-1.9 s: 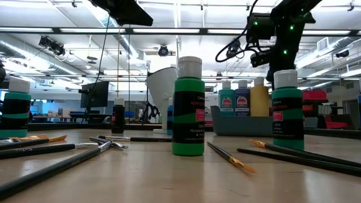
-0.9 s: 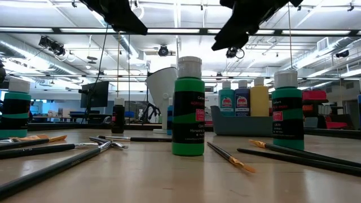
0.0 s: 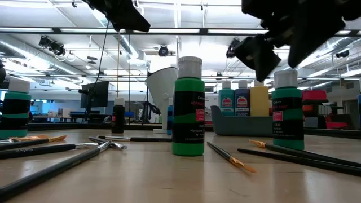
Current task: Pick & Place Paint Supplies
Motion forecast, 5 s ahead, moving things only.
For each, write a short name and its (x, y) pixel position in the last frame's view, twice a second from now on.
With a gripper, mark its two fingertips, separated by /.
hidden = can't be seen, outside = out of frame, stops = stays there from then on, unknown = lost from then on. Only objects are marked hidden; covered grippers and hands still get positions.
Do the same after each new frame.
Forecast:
small teal-green paint bottle: (288, 111) (287, 111) (270, 103) (260, 75) (278, 102) (277, 115) (276, 120) hidden hidden hidden hidden
black paintbrush with orange bristles: (309, 155) (309, 155) (299, 155) (293, 155) (297, 155) stops
robot's left gripper: (149, 30)/(149, 27) (149, 28)/(150, 25) (149, 29)/(150, 26) (149, 29)/(150, 26) (149, 29)/(150, 26) (149, 29)/(150, 26) (149, 29)/(150, 26) (149, 29)/(150, 26) (149, 29)/(150, 26) (155, 41)/(155, 39) (170, 68)/(172, 67)
robot's right gripper: (289, 67)/(259, 80) (291, 85)/(264, 92) (270, 77)/(256, 82) (263, 53)/(258, 54) (275, 89)/(273, 88) (275, 108)/(276, 106) (278, 109)/(279, 105) (269, 91)/(270, 86) (276, 91)/(273, 90) (273, 90)/(272, 86) (267, 86)/(269, 85)

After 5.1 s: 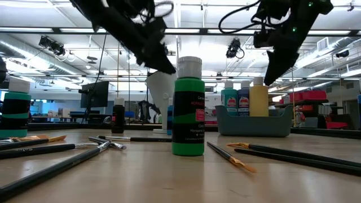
small light blue paint bottle: (173, 117) (173, 117) (173, 117) (173, 117) (172, 117) (202, 86) (218, 73) (223, 99) (224, 112) (227, 114) (236, 115)
robot's left gripper: (171, 74)/(174, 73) (174, 95)/(179, 96) (173, 96)/(178, 95) (171, 103)/(176, 103) (174, 103)/(178, 103) (200, 71)/(204, 69) (215, 60)/(220, 57) (222, 94)/(227, 93) (218, 99)/(224, 99) (220, 96)/(225, 96) (220, 96)/(225, 96)
robot's right gripper: (266, 83)/(267, 85) (245, 82)/(246, 86) (231, 72)/(231, 74) (230, 71)/(230, 73) (230, 71)/(230, 73) (230, 71)/(230, 73) (231, 70)/(230, 73) (235, 79)/(236, 79) stops

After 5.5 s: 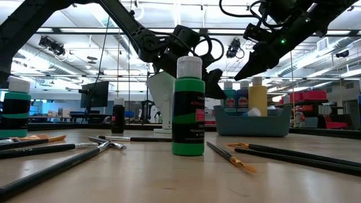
small black paint bottle: (118, 116) (118, 116) (118, 116) (118, 116) (118, 116) (152, 95) (186, 75) (210, 69) (216, 85) (222, 101) (228, 114)
robot's left gripper: (219, 97)/(225, 96) (215, 79)/(220, 79) (161, 53)/(166, 52) (123, 91)/(129, 92) (121, 104)/(126, 106) (135, 97)/(139, 96) (186, 48)/(189, 44) (216, 56)/(219, 54) (227, 87)/(232, 86) (223, 96)/(228, 96) (220, 98)/(226, 99)
robot's right gripper: (235, 79)/(236, 79) (235, 80)/(236, 79) (233, 76)/(234, 77) (232, 76)/(233, 77) (232, 76)/(233, 77) (232, 76)/(233, 77) (240, 84)/(240, 85) (251, 93)/(250, 94) (258, 98)/(258, 100) (256, 97)/(256, 99) (255, 96)/(255, 98)

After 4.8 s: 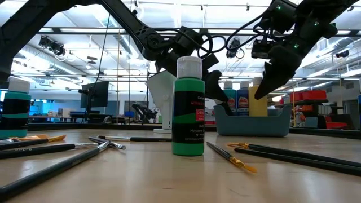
small bright green paint bottle: (188, 107) (188, 107) (188, 107) (188, 107) (188, 107) (188, 107) (188, 107) (180, 82) (201, 67) (232, 81) (243, 100)
robot's left gripper: (222, 99)/(226, 99) (221, 95)/(227, 95) (200, 37)/(202, 33) (157, 2)/outside outside (137, 3)/outside outside outside outside outside (137, 3)/outside
robot's right gripper: (256, 96)/(256, 99) (252, 93)/(252, 96) (242, 85)/(243, 88) (226, 42)/(221, 51) outside/(203, 14) (187, 27)/(168, 47) (186, 63)/(169, 77) (172, 60)/(165, 68) (198, 42)/(197, 45) (233, 73)/(237, 72) (238, 93)/(243, 92)

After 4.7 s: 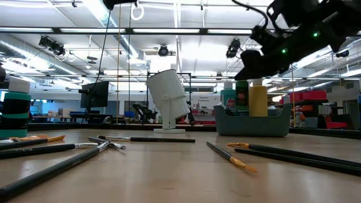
small bright green paint bottle: (242, 92) (244, 106) (246, 117) stops
small dark blue paint bottle: (360, 111) (360, 111) (360, 111) (360, 111) (360, 111) (360, 111) (360, 111) (360, 111) (359, 105) (342, 97) (305, 98)
robot's left gripper: outside (137, 3)/outside (137, 3)/outside (137, 3)/outside (137, 3)/outside (140, 7)/(139, 3) (152, 10)/(153, 7) (152, 9)/(153, 6) stops
robot's right gripper: (235, 78)/(240, 78) (238, 99)/(243, 98) (234, 93)/(242, 91) (208, 46)/(212, 48) (229, 49)/(224, 57) (343, 50)/(319, 65) outside/(350, 86) outside/(353, 92) outside (332, 60)/(322, 62) (283, 71)/(276, 71)

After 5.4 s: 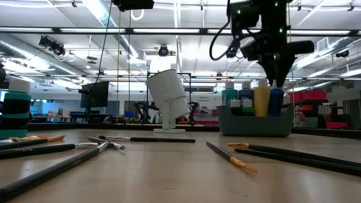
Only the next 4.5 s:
small black paint bottle: (236, 116) (237, 116) (243, 116) stops
small bright green paint bottle: (248, 117) (248, 117) (253, 117) stops
small dark blue paint bottle: (275, 100) (273, 111) (280, 111) (282, 107) (284, 96) (283, 104) (277, 110) (278, 117) stops
large yellow paint bottle: (262, 106) (261, 107) (266, 107) stops
robot's right gripper: (280, 86)/(274, 85) (268, 98)/(263, 98) (276, 99)/(272, 98) (281, 96)/(277, 94) (287, 85)/(284, 82) (280, 88)/(283, 86) (271, 93)/(275, 90) (277, 108)/(283, 103) (255, 72)/(263, 70) (238, 49)/(242, 56)

